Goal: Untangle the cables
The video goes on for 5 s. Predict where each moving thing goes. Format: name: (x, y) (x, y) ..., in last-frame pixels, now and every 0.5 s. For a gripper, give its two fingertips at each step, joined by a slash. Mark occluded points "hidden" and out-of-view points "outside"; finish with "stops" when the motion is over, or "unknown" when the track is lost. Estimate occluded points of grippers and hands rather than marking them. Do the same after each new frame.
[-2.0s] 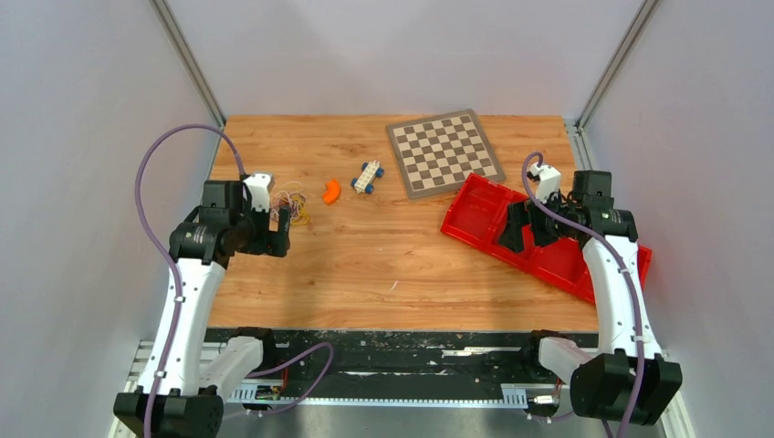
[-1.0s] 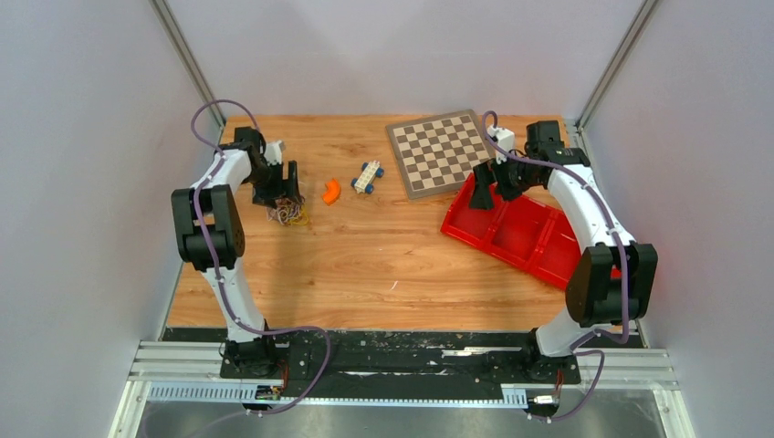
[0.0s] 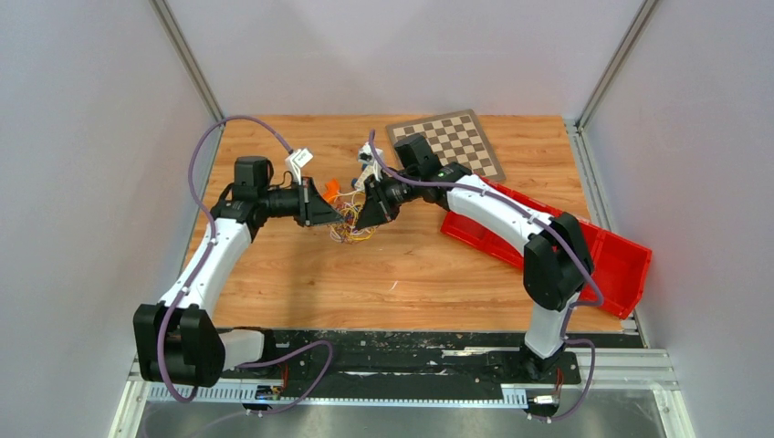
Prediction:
tangled multicoloured cable bundle: (350, 218) (319, 224) (301, 234) (281, 245) (266, 253) (300, 247) (338, 241) (341, 240) stops
thin purple cable: (351, 219) (353, 218) (381, 224) (435, 236) (467, 233) (486, 199) (567, 189) (655, 241) (639, 241) (621, 256) (613, 264)
thin red cable: (348, 218) (316, 223) (299, 232) (277, 244) (260, 253) (296, 246) (337, 238) (340, 237) stops
robot's left gripper: (343, 217)/(343, 217) (284, 223)/(284, 223) (268, 241)/(268, 241) (241, 251)/(241, 251) (230, 255)/(230, 255) (287, 231)/(287, 231) (316, 229)/(316, 229) (321, 227)/(321, 227) stops
robot's right gripper: (359, 225)/(360, 224) (421, 206)/(422, 206) (450, 212)/(451, 211) (477, 209)/(478, 208) (489, 191)/(490, 191) (495, 155)/(496, 155) (619, 180)/(620, 180) (699, 223)/(701, 223) (676, 234)/(678, 234) (617, 256)/(623, 254) (592, 228)/(629, 213)

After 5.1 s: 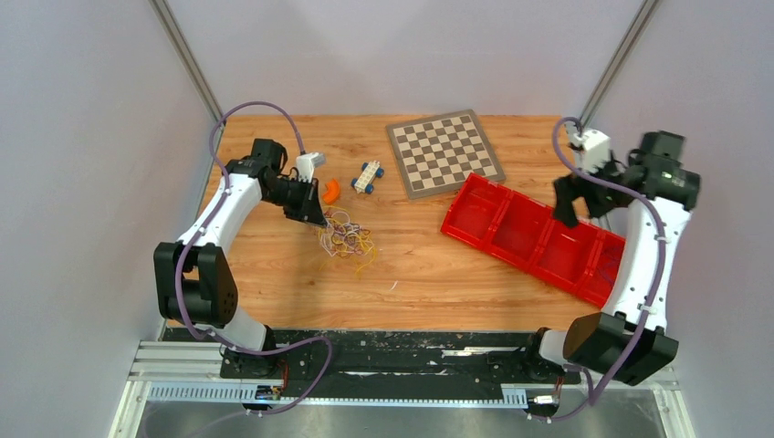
tangled multicoloured cable bundle: (346, 238) (350, 238) (345, 233) (319, 230) (298, 249) (331, 257) (340, 265) (352, 253) (353, 241) (327, 238) (300, 235)
thin red cable: (345, 236) (349, 236) (344, 231) (317, 229) (297, 248) (328, 255) (338, 262) (350, 250) (351, 237) (325, 234) (300, 231)
robot's left gripper: (326, 224)/(326, 224) (331, 227)/(331, 227) (309, 219)/(309, 219) (270, 228)/(270, 228) (276, 240)/(276, 240) (319, 246)/(319, 247) (326, 244)/(326, 244) (292, 227)/(309, 236) (311, 227)/(328, 238) (340, 227)/(340, 227) (301, 222)/(301, 222)
robot's right gripper: (554, 216)/(586, 197) (393, 233)/(405, 212) (371, 235)/(371, 234) (417, 204)/(418, 203) (418, 224)/(432, 204) (357, 255)/(362, 226) (337, 237)/(337, 235) (345, 217)/(345, 216) (333, 193)/(333, 192) (322, 170)/(322, 169) (378, 101)/(378, 100)

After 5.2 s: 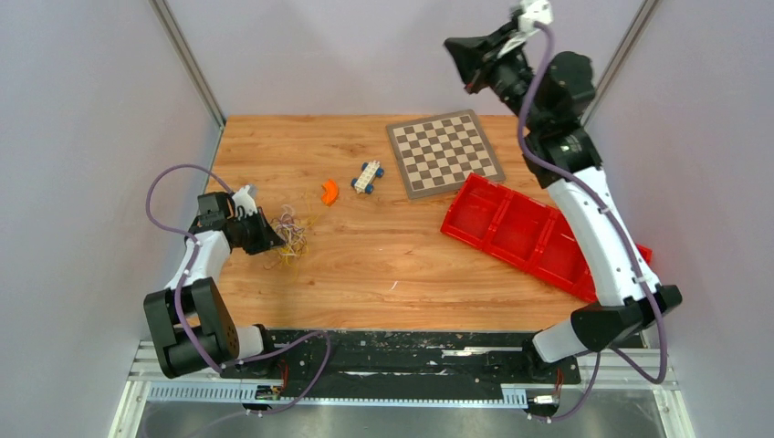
tangled multicoloured cable bundle: (288, 233) (312, 231) (324, 234) (343, 206) (346, 196) (337, 225) (340, 228) (362, 229) (371, 237) (372, 248) (379, 251)
thin red cable: (288, 230) (312, 225) (324, 226) (338, 201) (340, 192) (327, 217) (326, 224) (331, 212) (306, 167) (250, 102) (285, 130)
robot's left gripper: (284, 243)/(284, 243) (299, 234)/(299, 234) (321, 230)/(321, 230) (302, 231)/(302, 231) (286, 210)/(298, 220) (301, 206)/(310, 233) (319, 234)/(319, 234) (305, 211)/(305, 211) (263, 128)/(263, 128) (188, 39)/(188, 39) (273, 99)/(273, 99)
robot's right gripper: (443, 43)/(444, 42) (388, 177)/(403, 148) (330, 236)/(334, 212) (351, 205)/(351, 204) (359, 194)/(360, 192) (349, 221)/(349, 219) (348, 226)/(348, 225) (385, 215)/(386, 214) (386, 236)/(387, 234) (402, 262)/(403, 260) (380, 231)/(388, 200)

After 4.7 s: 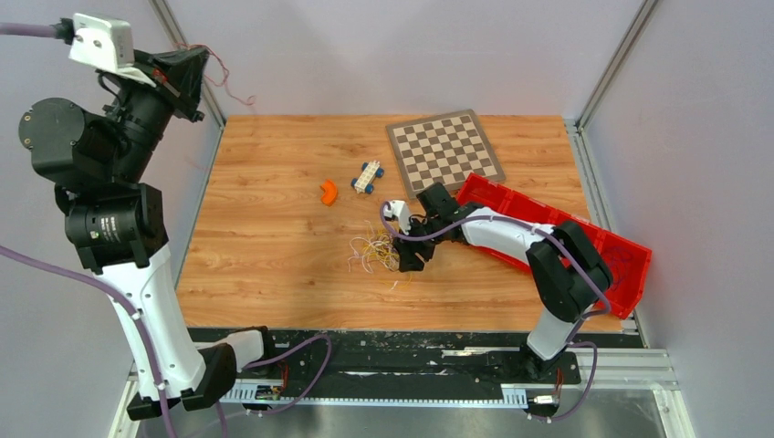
thin red cable: (224, 75) (320, 160) (373, 203) (389, 203) (469, 176) hidden hidden hidden hidden hidden hidden
robot's left gripper: (204, 45)/(204, 45) (316, 133)/(316, 133) (373, 172)/(373, 172) (396, 178)/(396, 178) (399, 168)/(404, 191) (393, 162)/(401, 183) (393, 163)/(403, 183) (389, 163)/(401, 183) (376, 167)/(389, 183) (368, 168)/(382, 183) (367, 167)/(381, 182)
robot's right gripper: (400, 269)/(405, 255) (386, 218)/(395, 179) (388, 206)/(400, 169) (385, 191)/(388, 181) (451, 173)/(452, 172) (583, 170)/(585, 169) (596, 185)/(597, 185) (565, 209)/(566, 208) (553, 237)/(554, 237) (552, 253)/(554, 253) (559, 240)/(574, 242)

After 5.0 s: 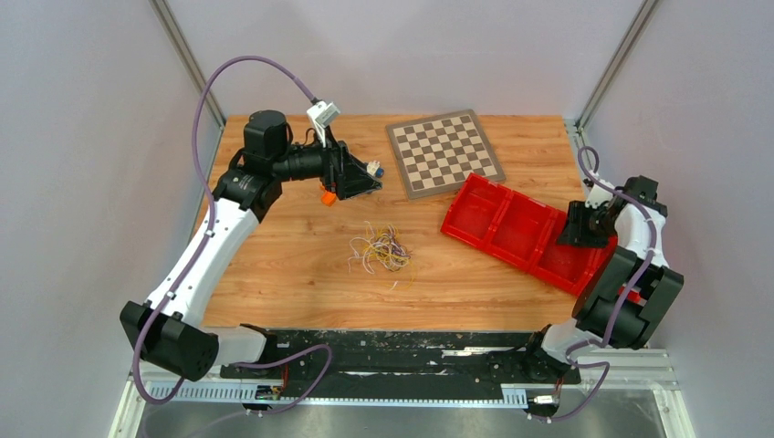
tangled multicoloured cable bundle: (381, 250) (381, 250) (381, 250) (381, 250) (384, 250) (396, 245) (401, 250) (403, 252) (410, 259) (400, 244) (384, 235)
robot's left gripper: (367, 167)/(381, 182) (351, 202)/(366, 212) (360, 240)/(366, 240) (343, 242)/(355, 237) (358, 240)/(358, 240) (301, 151)/(301, 151) (202, 52)/(202, 52) (152, 10)/(152, 10) (144, 24)/(144, 24) (284, 191)/(298, 204) (340, 234)/(341, 238)
robot's right gripper: (558, 242)/(571, 244) (508, 208)/(535, 197) (410, 254)/(422, 240) (396, 258)/(410, 245) (402, 257)/(405, 253) (413, 252)/(414, 252) (420, 260)/(421, 259) (419, 259)/(420, 257) (431, 265)/(431, 264) (412, 237)/(412, 236) (396, 230)/(396, 229)

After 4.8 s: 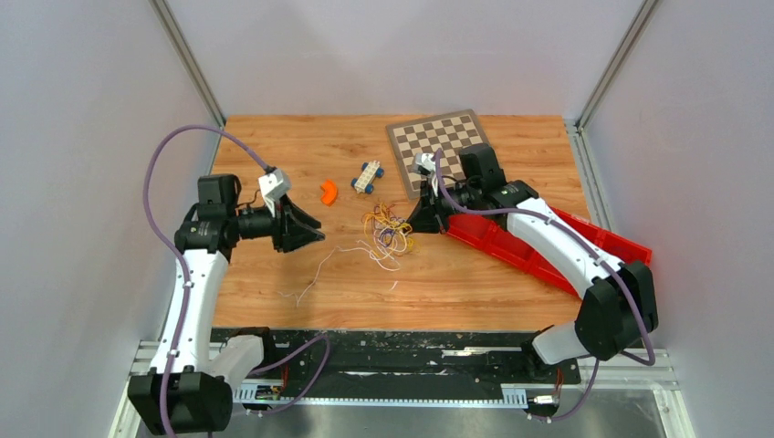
tangled multicoloured cable bundle: (388, 235) (379, 236) (375, 233) (374, 232) (373, 234) (379, 227) (395, 201) (383, 196) (363, 197) (374, 188) (407, 202)
robot's left gripper: (321, 225)/(325, 235) (354, 236)/(354, 238) (349, 231)/(352, 239) (349, 207)/(354, 215) (356, 207)/(364, 229) (354, 210)/(354, 210) (271, 209)/(271, 209) (244, 236)/(244, 236) (221, 249)/(221, 249) (205, 260)/(205, 260) (203, 255)/(203, 255)
robot's right gripper: (402, 230)/(402, 229) (390, 228)/(390, 227) (389, 221)/(388, 219) (386, 223)/(386, 222) (384, 224)/(384, 223) (384, 220)/(384, 219) (422, 169)/(423, 168) (461, 142)/(461, 141) (498, 130)/(499, 129) (557, 96)/(558, 95) (542, 97)/(543, 96)

